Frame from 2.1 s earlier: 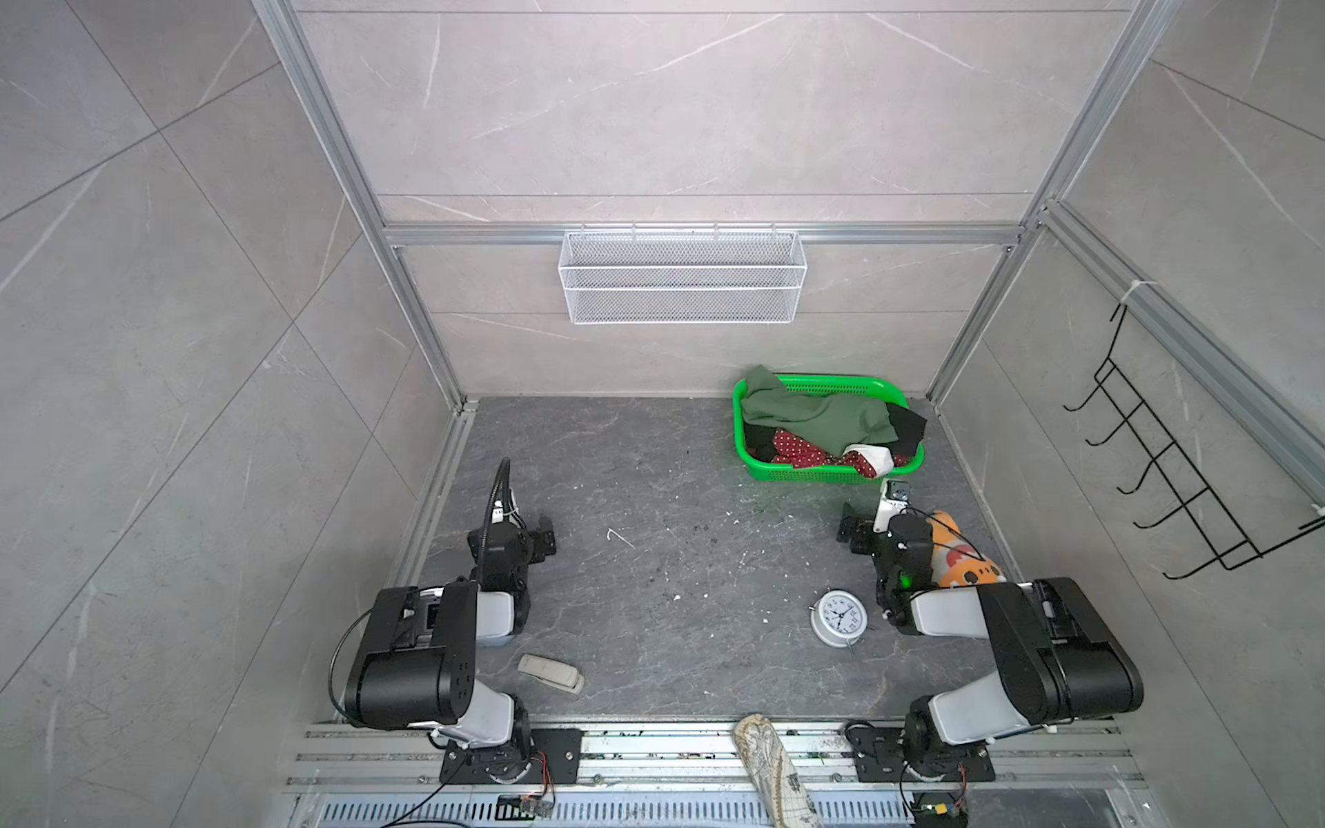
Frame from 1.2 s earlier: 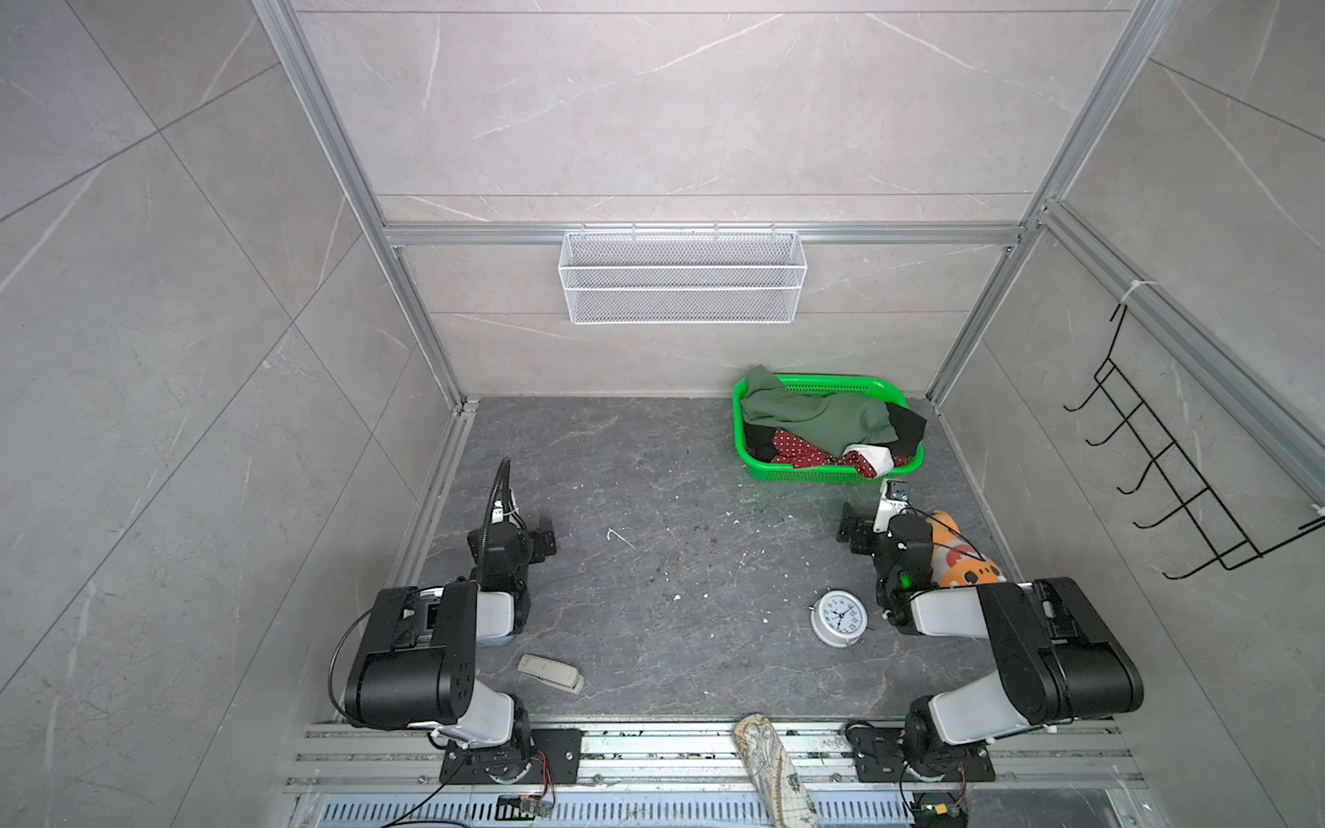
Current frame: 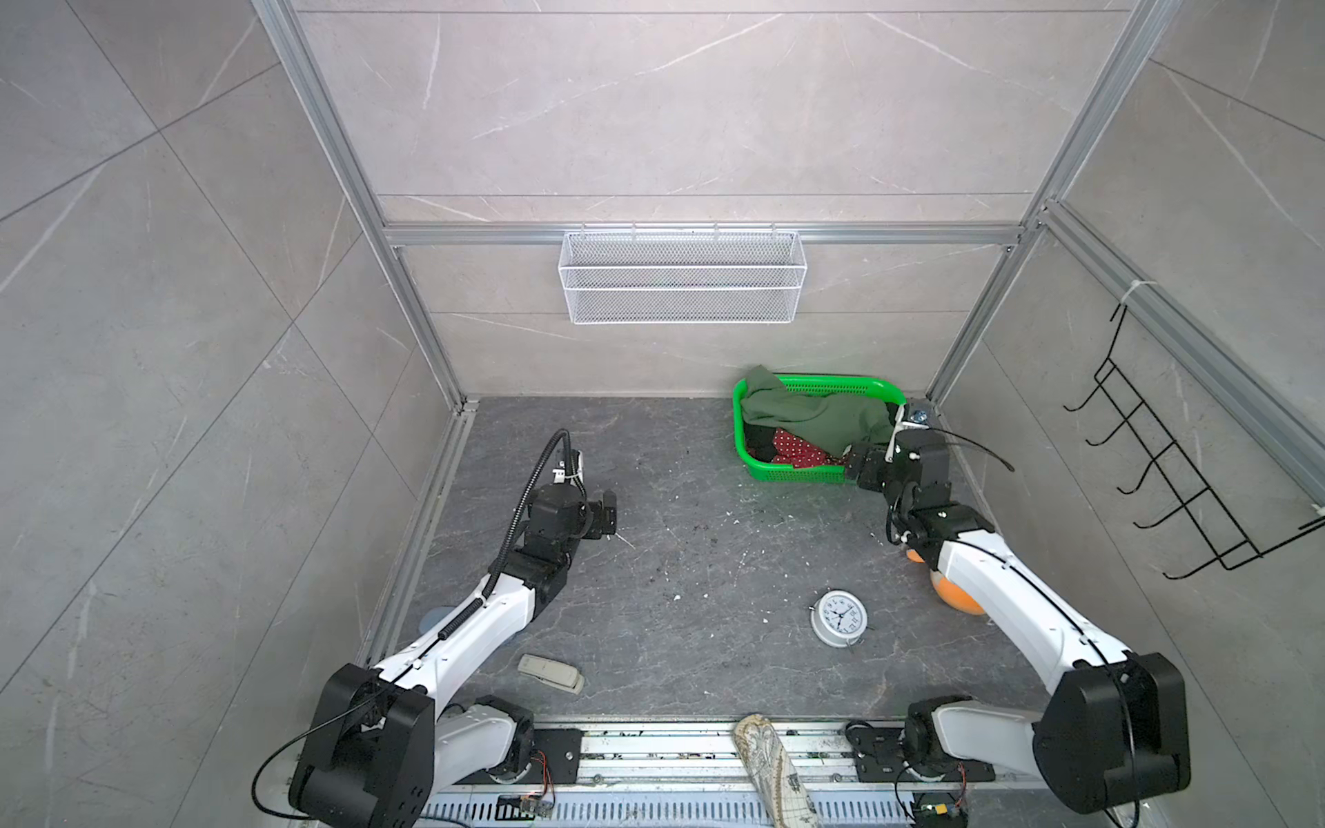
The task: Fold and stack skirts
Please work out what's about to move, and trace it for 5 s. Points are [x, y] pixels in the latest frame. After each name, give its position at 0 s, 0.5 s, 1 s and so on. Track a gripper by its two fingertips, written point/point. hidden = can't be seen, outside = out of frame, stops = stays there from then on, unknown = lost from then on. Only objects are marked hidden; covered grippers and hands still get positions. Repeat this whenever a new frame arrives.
green skirt: [816, 412] [816, 412] [816, 412] [814, 412] [809, 402] [748, 483] [701, 550] [707, 558] [710, 560] [710, 556] [705, 536]
left gripper: [611, 493]/[613, 532] [646, 499]/[646, 536] [662, 499]/[662, 538] [662, 495]/[662, 534] [660, 495]/[660, 534] [648, 512]/[648, 543] [641, 525]/[641, 550] [658, 523]/[658, 549] [669, 523]/[667, 552] [676, 519]/[672, 549] [682, 481]/[679, 503]
right gripper: [855, 447]/[847, 476] [851, 404]/[843, 431] [824, 393]/[816, 420] [834, 412]/[832, 426] [822, 383]/[820, 393] [770, 443]/[772, 452] [732, 496]/[736, 504] [747, 522]/[752, 531] [752, 530]/[756, 541] [747, 525]/[751, 536] [735, 509]/[739, 519]

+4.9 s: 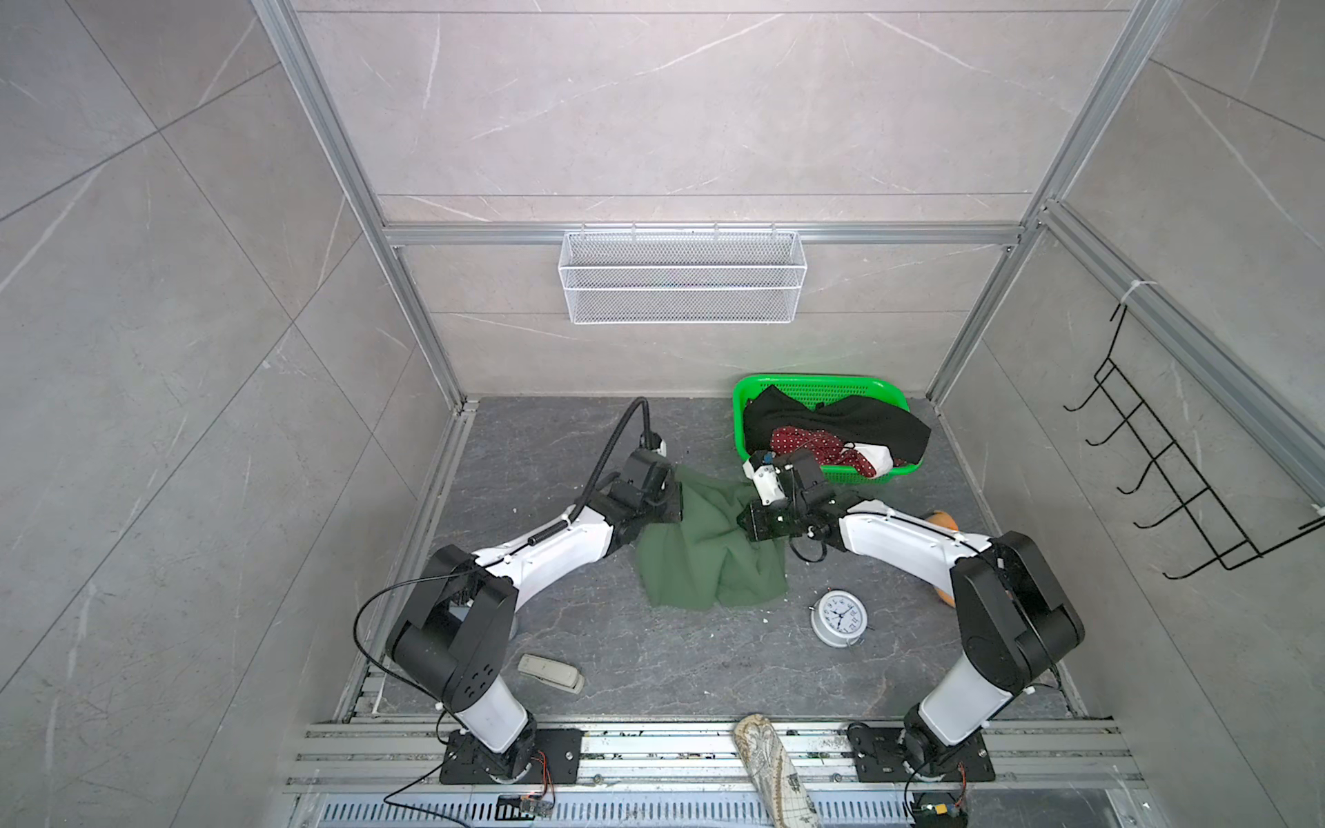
green skirt: [708, 544] [692, 503] [700, 536] [709, 554] [715, 560] [716, 556] [678, 551] [659, 547] [662, 541] [667, 509] [646, 480]
left gripper: [681, 493]/[679, 517] [685, 433]/[681, 443] [680, 526]/[665, 546] [696, 580]/[670, 605] [718, 614]/[690, 637] [703, 623]/[679, 645] [650, 542]/[642, 566] [638, 505]/[633, 527] [653, 490]/[648, 505] [673, 449]/[667, 460] [667, 435]/[660, 443]
right gripper: [739, 515]/[743, 526] [718, 482]/[723, 491] [724, 475]/[728, 484] [709, 472]/[713, 480] [681, 503]/[686, 511] [703, 506]/[709, 516] [732, 528]/[738, 544] [724, 559]/[732, 580] [726, 521]/[734, 541] [725, 486]/[731, 503] [687, 503]/[694, 515]

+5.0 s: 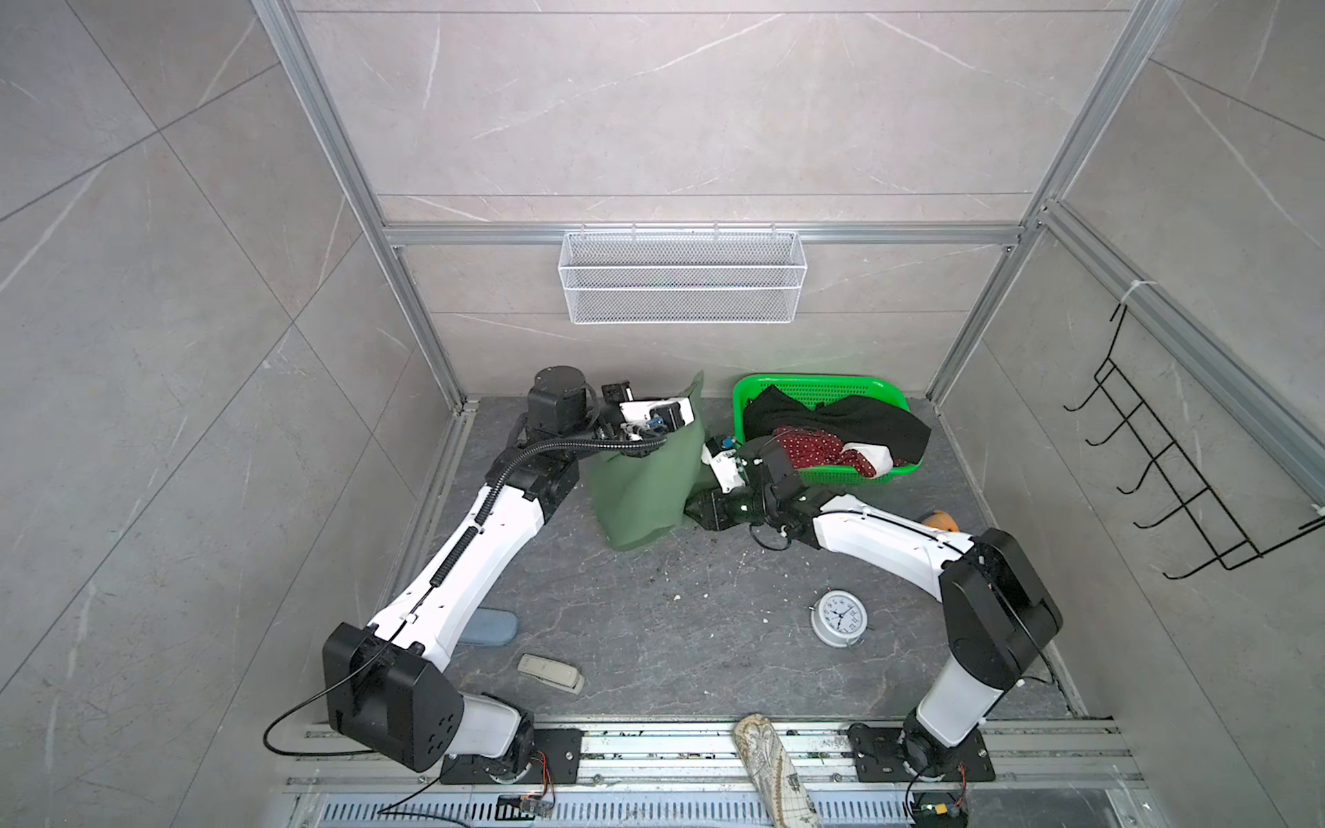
green skirt: [646, 480] [671, 553] [672, 556] [675, 560] [673, 561] [674, 562] [676, 564] [684, 565] [710, 557] [717, 550] [720, 542]
left gripper: [667, 435]/[660, 443] [652, 517]/[640, 532] [657, 535]/[643, 549] [663, 546]/[647, 563] [665, 549]/[648, 565] [668, 547]/[651, 565] [671, 545]/[655, 565] [686, 540]/[668, 565] [710, 551]/[685, 573] [698, 548]/[681, 569] [685, 578]/[665, 600]
right gripper: [687, 503]/[694, 515] [735, 511]/[743, 522] [742, 484]/[748, 494] [740, 488]/[746, 498] [734, 493]/[740, 504] [732, 498]/[739, 507] [731, 502]/[739, 510] [751, 501]/[758, 509] [793, 499]/[799, 507] [801, 497]/[808, 505] [803, 484]/[809, 493]

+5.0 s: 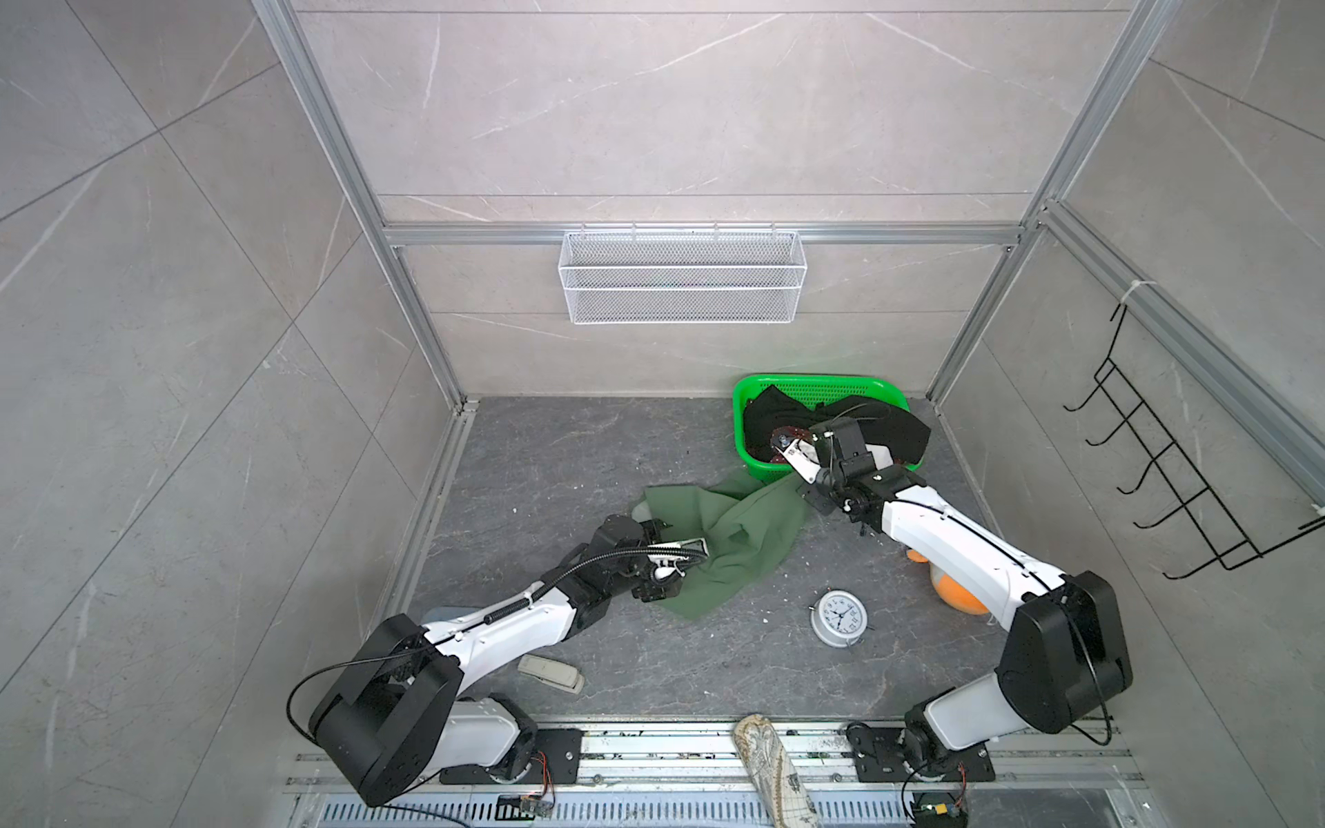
green skirt: [720, 542] [720, 542] [720, 542] [718, 538] [713, 525] [698, 477] [685, 460] [661, 438] [643, 435] [635, 517] [628, 535]
left gripper: [685, 578]/[665, 600] [694, 592]/[673, 609] [698, 588]/[683, 602] [684, 541]/[674, 552] [662, 491]/[656, 500] [611, 433]/[605, 442] [573, 397]/[567, 408] [559, 350]/[553, 361] [550, 358]/[546, 368] [538, 477]/[534, 487] [552, 471]/[548, 482]
right gripper: [803, 484]/[809, 493] [803, 484]/[809, 493] [803, 484]/[809, 493] [802, 473]/[808, 482] [804, 459]/[810, 469] [816, 433]/[821, 444] [814, 421]/[818, 431] [778, 398]/[783, 409] [754, 428]/[759, 438] [739, 545]/[745, 554] [733, 547]/[739, 555]

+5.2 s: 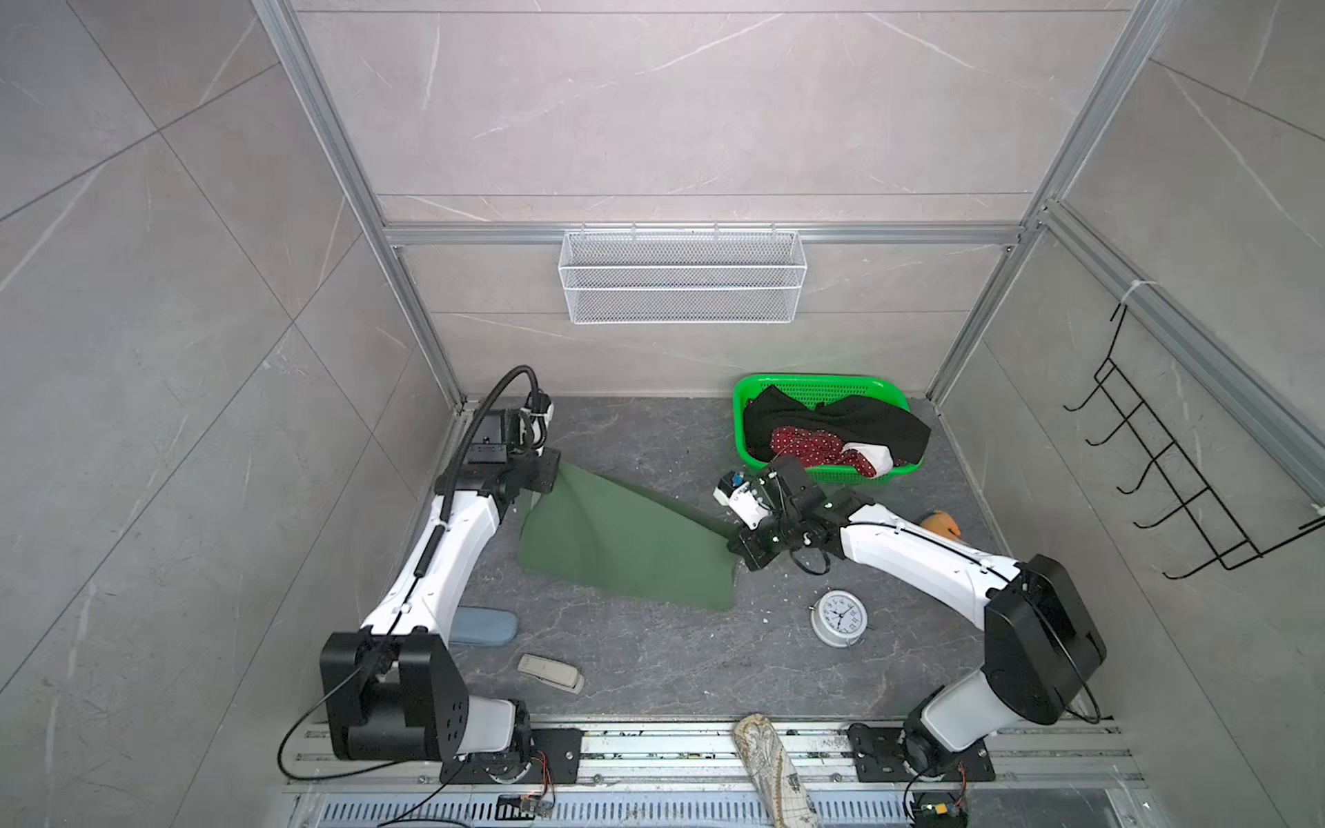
green skirt: [625, 538] [631, 526] [631, 515] [633, 517] [635, 517] [635, 517] [634, 516] [633, 515] [631, 515] [635, 519] [658, 533]
left gripper: [559, 462]/[555, 472] [584, 451]/[580, 462] [582, 451]/[578, 460] [579, 457]/[570, 466] [607, 474]/[594, 491] [640, 496]/[629, 520] [693, 531]/[680, 552] [745, 567]/[731, 584] stops
right gripper: [731, 540]/[737, 549] [735, 517]/[741, 526] [725, 499]/[731, 507] [716, 489]/[723, 503] [728, 466]/[735, 488] [746, 450]/[750, 473] [773, 463]/[772, 488] [799, 476]/[795, 503] [795, 483]/[792, 508] [788, 491]/[787, 512] [773, 501]/[776, 516]

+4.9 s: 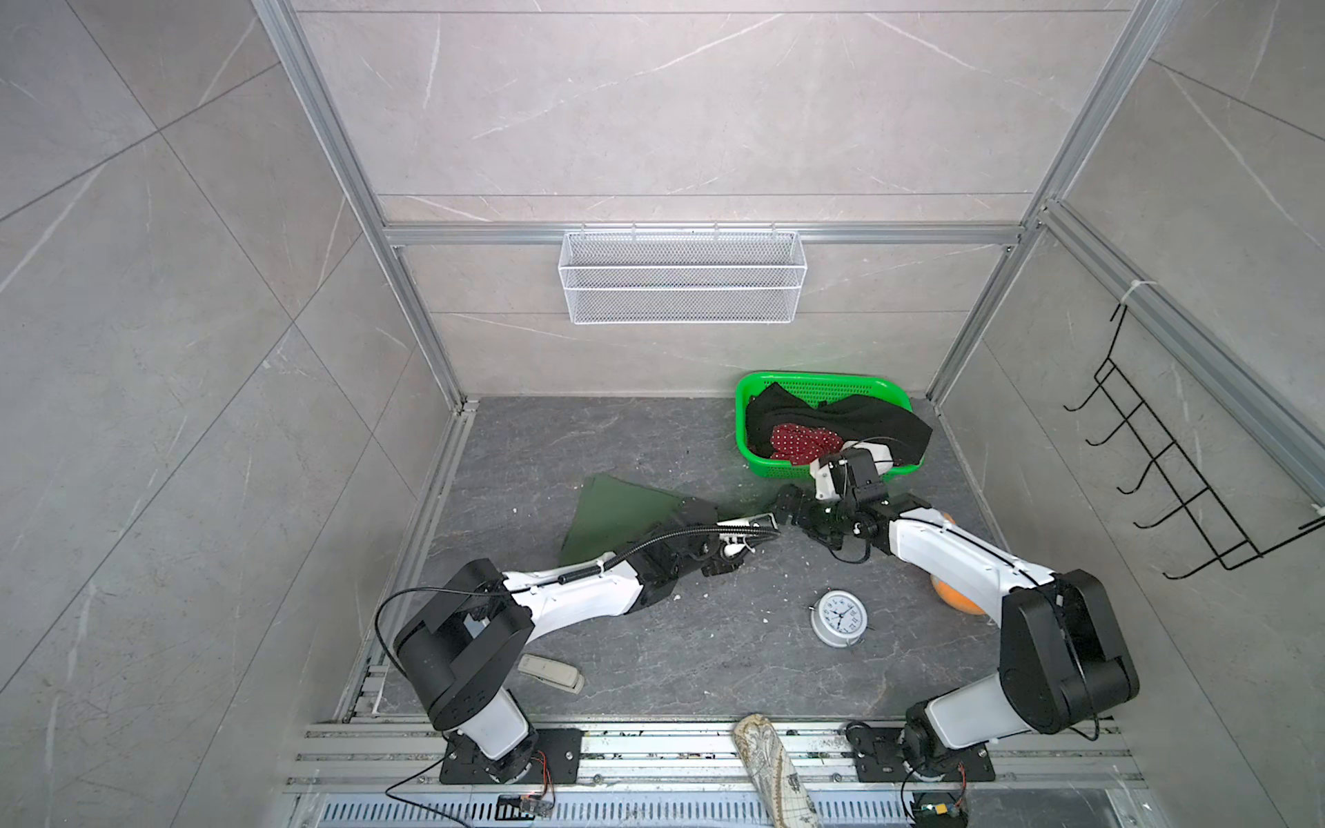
green skirt: [656, 532] [667, 536] [671, 538] [678, 540] [688, 544] [705, 542] [737, 544] [754, 546] [740, 545] [723, 543] [718, 546]
left gripper: [739, 555]/[727, 569] [754, 584]/[741, 596] [756, 587]/[743, 599] [745, 584]/[733, 600] [728, 573]/[716, 595] [734, 573]/[722, 598] [737, 561]/[726, 586] [718, 558]/[710, 583] [708, 576]/[700, 600] stops
right gripper: [776, 499]/[778, 513] [762, 511]/[766, 526] [770, 530]/[773, 544] [778, 536]/[778, 551] [784, 540]/[782, 556] [797, 532]/[795, 549] [812, 522]/[811, 542] [808, 515]/[810, 536] [772, 509]/[775, 529] [730, 507]/[732, 523] [716, 515]/[720, 530]

